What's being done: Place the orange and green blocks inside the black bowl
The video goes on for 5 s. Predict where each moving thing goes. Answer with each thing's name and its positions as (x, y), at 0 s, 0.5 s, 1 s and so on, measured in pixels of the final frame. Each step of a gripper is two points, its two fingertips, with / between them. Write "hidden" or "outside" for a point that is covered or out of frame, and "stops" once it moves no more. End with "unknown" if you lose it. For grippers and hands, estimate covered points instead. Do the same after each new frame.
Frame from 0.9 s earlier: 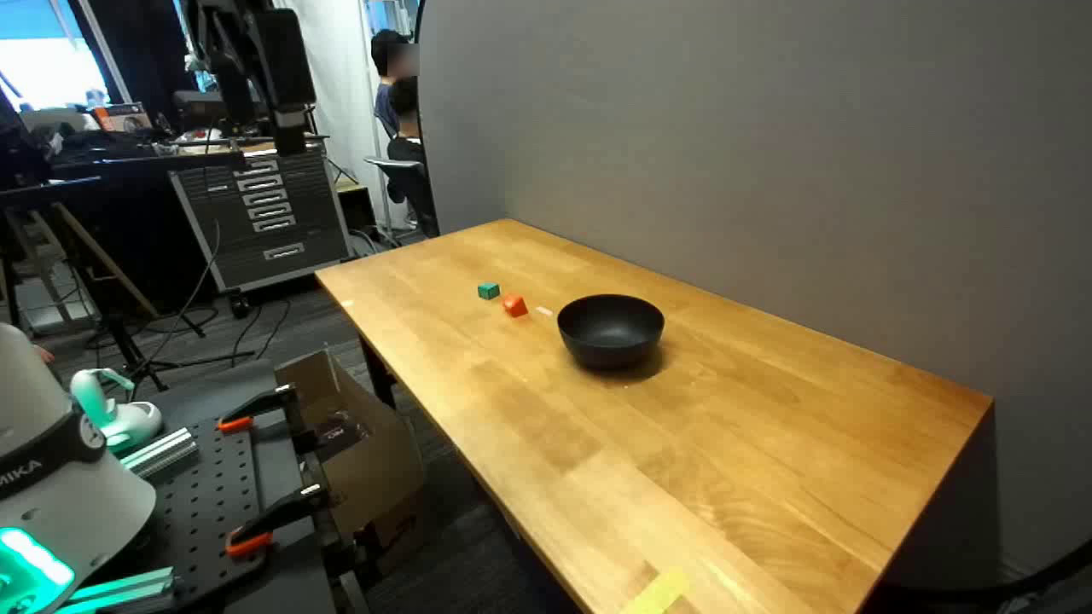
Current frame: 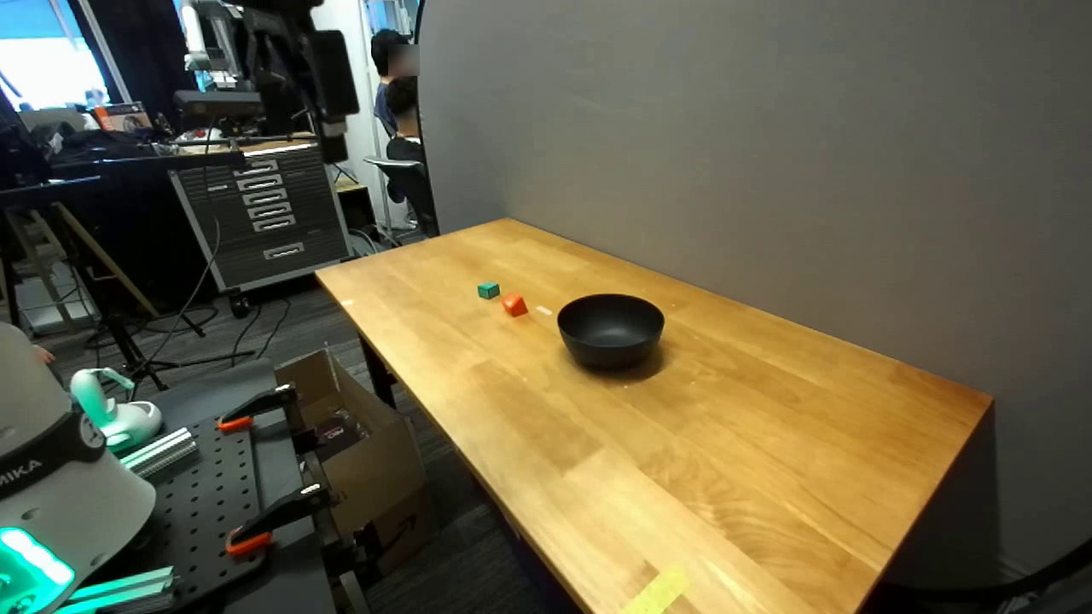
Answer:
orange block: (515, 307) (515, 307) (515, 307) (515, 307) (516, 307) (517, 307) (527, 305) (570, 267) (601, 262) (616, 307) (626, 339)
gripper: (335, 163)/(286, 138) (424, 220)/(376, 201) (473, 268)/(431, 250) (510, 297)/(475, 281) (517, 308)/(486, 294) (525, 309)/(497, 298) (538, 312)/(523, 309) (594, 255)/(578, 257) (612, 266)/(595, 266) (592, 285)/(561, 279) (519, 263)/(487, 251)

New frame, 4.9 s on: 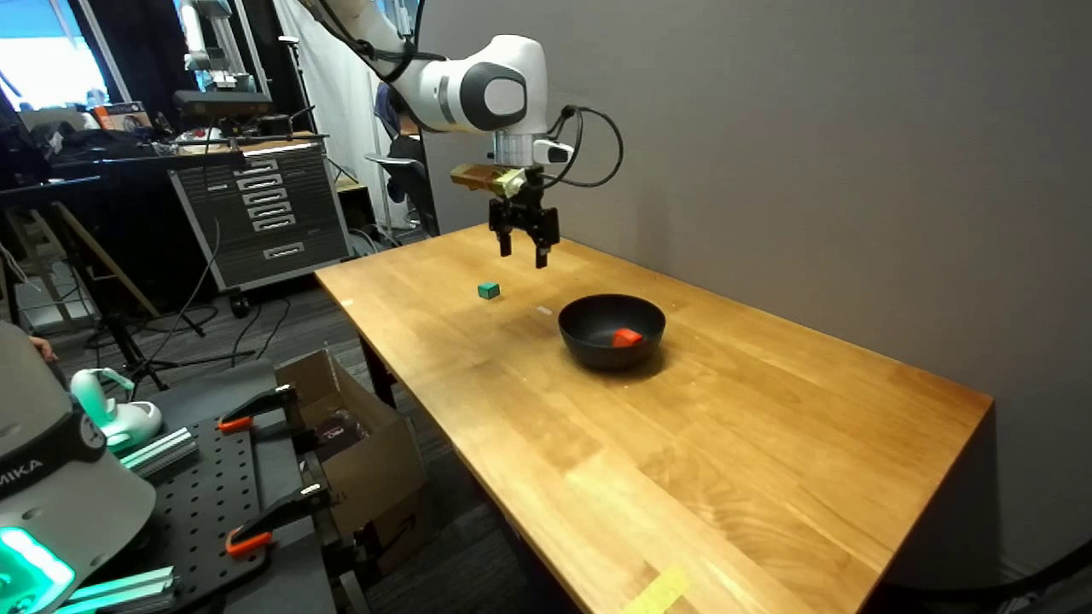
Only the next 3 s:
green block: (488, 290) (488, 290) (488, 290) (489, 290) (493, 290) (528, 279) (567, 264)
gripper: (540, 267)/(506, 256) (486, 271)/(454, 257) (472, 294)/(439, 282) (494, 298)/(459, 291) (499, 295)/(474, 292) (537, 283)/(522, 284) (599, 263)/(583, 266)

